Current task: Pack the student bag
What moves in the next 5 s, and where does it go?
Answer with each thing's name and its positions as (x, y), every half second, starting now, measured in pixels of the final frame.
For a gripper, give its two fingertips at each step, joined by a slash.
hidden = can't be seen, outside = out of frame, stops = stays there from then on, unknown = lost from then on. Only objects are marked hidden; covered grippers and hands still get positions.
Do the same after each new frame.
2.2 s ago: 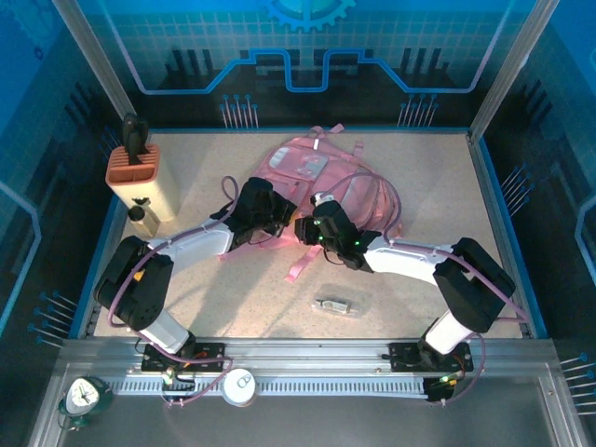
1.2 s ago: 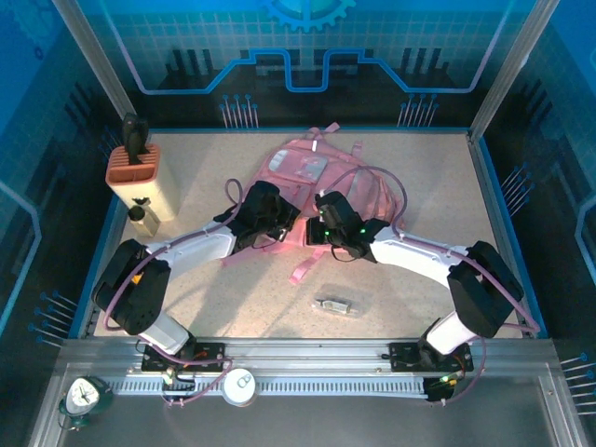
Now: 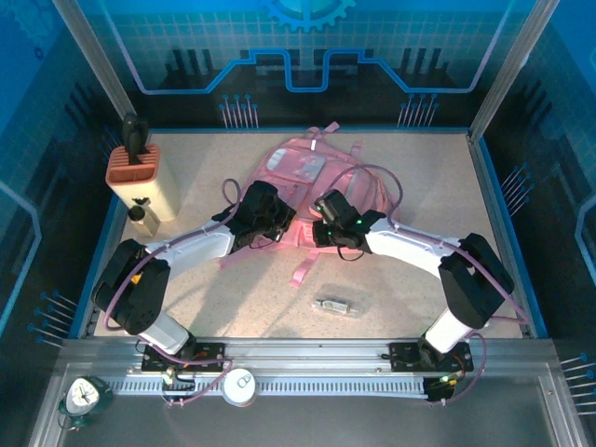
pink backpack: (318, 194) (317, 191) (307, 181) (306, 181) (305, 181) (305, 181) (304, 182) (310, 187) (317, 193) (324, 198) (310, 199)
robot's left gripper: (294, 216)/(294, 216) (286, 208)/(286, 208) (267, 186)/(273, 178) (292, 224)/(298, 215) (301, 220)/(303, 218) (301, 217)/(301, 217) (289, 208)/(289, 208) (263, 182)/(269, 174) (275, 225)/(283, 213) (288, 220)/(288, 220) (250, 202)/(250, 202)
robot's right gripper: (318, 233)/(323, 233) (328, 230)/(328, 230) (315, 230)/(316, 230) (314, 231)/(314, 231) (315, 231)/(315, 231) (312, 232)/(314, 232) (325, 224)/(326, 224) (312, 221)/(313, 221) (302, 232)/(303, 232) (303, 235)/(303, 235) (336, 230)/(336, 230)

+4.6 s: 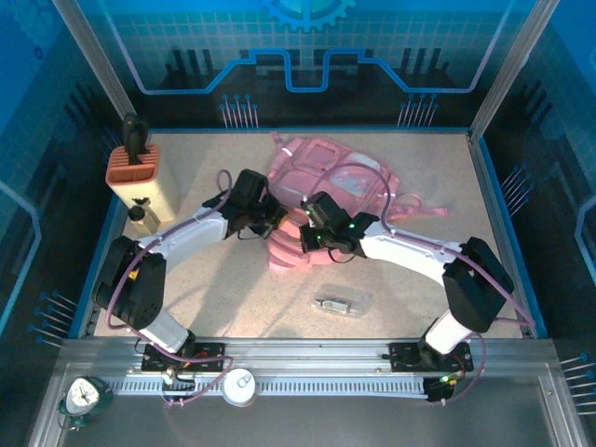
pink backpack: (326, 199) (306, 199) (294, 199) stops
robot's left gripper: (284, 216)/(284, 216) (247, 201)/(247, 201) (238, 200)/(244, 193) (254, 217)/(271, 204) (263, 237)/(292, 221) (275, 239)/(306, 226) (276, 235)/(307, 221) (272, 235)/(288, 227) (274, 232)/(285, 227) (273, 231)/(283, 228) (280, 229)/(286, 228)
robot's right gripper: (306, 235)/(306, 235) (341, 225)/(342, 225) (340, 221)/(353, 220) (312, 203)/(323, 205) (311, 206)/(312, 206) (311, 203)/(311, 203) stops

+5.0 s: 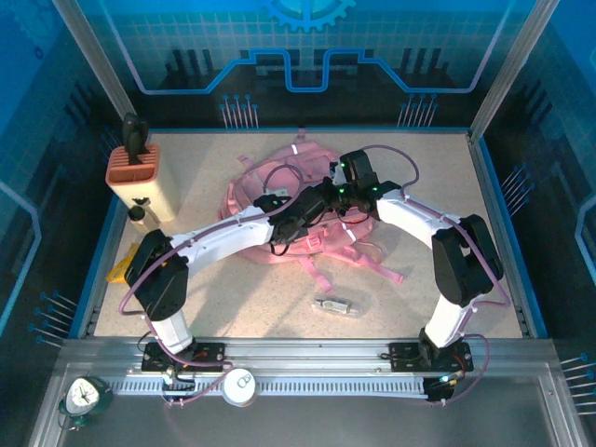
robot's left gripper: (280, 229)/(286, 228) (275, 227)/(275, 227) (285, 216)/(285, 216) (319, 229)/(319, 229) (317, 231)/(317, 231) (292, 221)/(292, 221) (322, 229)/(322, 229) (303, 241)/(304, 241) (264, 234)/(271, 234) (259, 265)/(276, 262) (251, 276)/(270, 271)
robot's right gripper: (307, 200)/(308, 200) (312, 197)/(312, 197) (317, 175)/(320, 177) (339, 191)/(348, 199) (326, 212)/(326, 212) (336, 184)/(336, 185) (338, 192)/(351, 200) (337, 198)/(338, 199) (332, 199)/(337, 202) (339, 265)/(357, 265) (344, 310)/(367, 306)

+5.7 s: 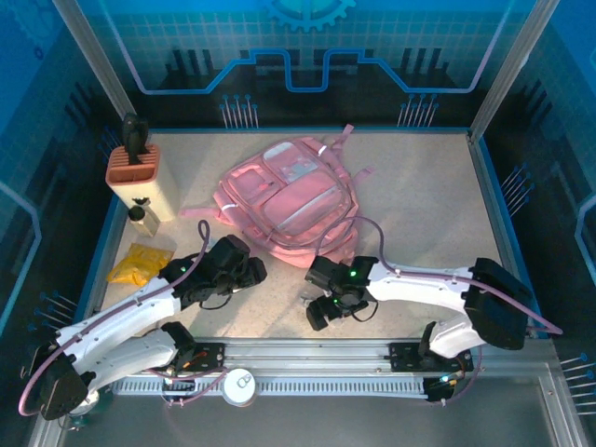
pink backpack: (291, 201) (291, 201) (291, 201) (291, 201) (291, 201) (291, 201) (291, 201) (302, 205) (311, 207) stops
small clear plastic case: hidden hidden hidden hidden (347, 263) (352, 253) (348, 242) (345, 218) (345, 208) (334, 210) hidden
robot's left gripper: (240, 279)/(260, 271) (236, 278)/(258, 270) (235, 277)/(257, 268) (238, 244)/(263, 240) (278, 217)/(301, 230) (293, 208)/(312, 223) (297, 200)/(307, 207) (309, 198)/(310, 198) (325, 197)/(326, 196) (324, 196)/(325, 196) (316, 198)/(325, 195)
robot's right gripper: (318, 321)/(346, 308) (320, 325)/(339, 309) (323, 323)/(335, 312) (325, 312)/(338, 302) (350, 281)/(364, 279) (350, 271)/(364, 270) (350, 264)/(363, 264) (338, 232)/(351, 233) (336, 215)/(355, 219) (330, 212)/(339, 215) (323, 215)/(331, 217)

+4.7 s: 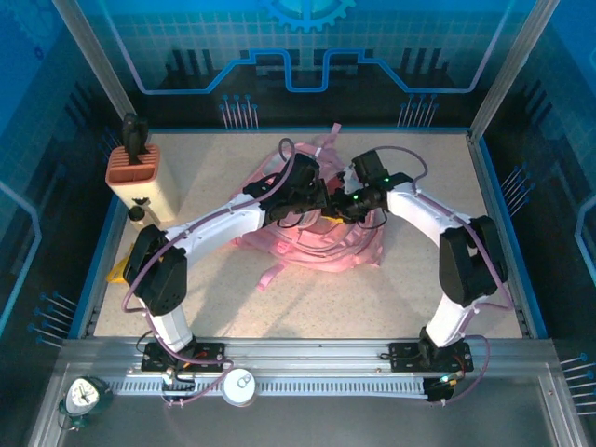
robot's left gripper: (323, 196)/(324, 195) (299, 208)/(313, 202) (282, 241)/(292, 230) (289, 234)/(298, 221) (284, 226)/(294, 212) (294, 224)/(296, 222) (298, 219)/(299, 219) (299, 219)/(299, 219) (298, 219)/(298, 218) (286, 215)/(287, 215) (272, 197)/(282, 189)
robot's right gripper: (321, 215)/(328, 218) (342, 218)/(352, 220) (335, 239)/(350, 239) (327, 247)/(343, 246) (328, 245)/(344, 245) (323, 246)/(342, 246) (308, 246)/(321, 247) (304, 242)/(313, 243) (311, 242)/(311, 242) (340, 244)/(340, 244) (324, 259)/(324, 259)

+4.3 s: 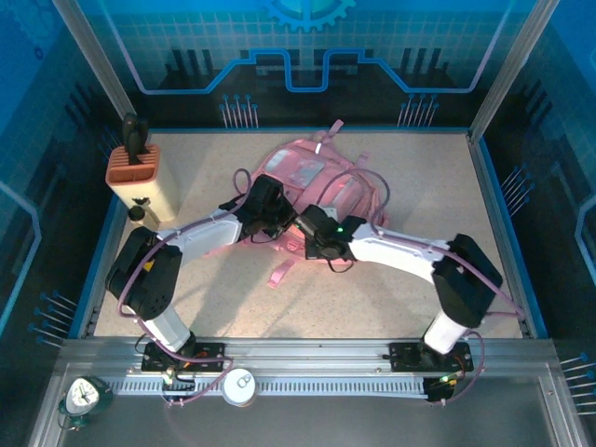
pink backpack: (314, 202) (308, 198) (303, 195) (297, 191) (297, 191) (296, 191) (296, 191) (296, 199) (305, 210) (315, 217) (311, 215)
robot's left gripper: (294, 218)/(294, 217) (278, 198)/(279, 198) (278, 222)/(290, 210) (297, 230)/(305, 218) (296, 218)/(296, 217) (291, 211)/(291, 210) (291, 211)/(292, 210) (284, 216)/(284, 216) (249, 198)/(255, 190) (275, 233)/(282, 223) (270, 217)/(270, 217)
robot's right gripper: (320, 245)/(321, 245) (335, 258)/(335, 258) (329, 244)/(331, 243) (326, 229)/(340, 225) (319, 225)/(338, 218) (309, 227)/(324, 218) (310, 223)/(315, 219) (343, 211)/(343, 211) (298, 248)/(298, 248) (294, 255)/(294, 255) (318, 249)/(318, 249)

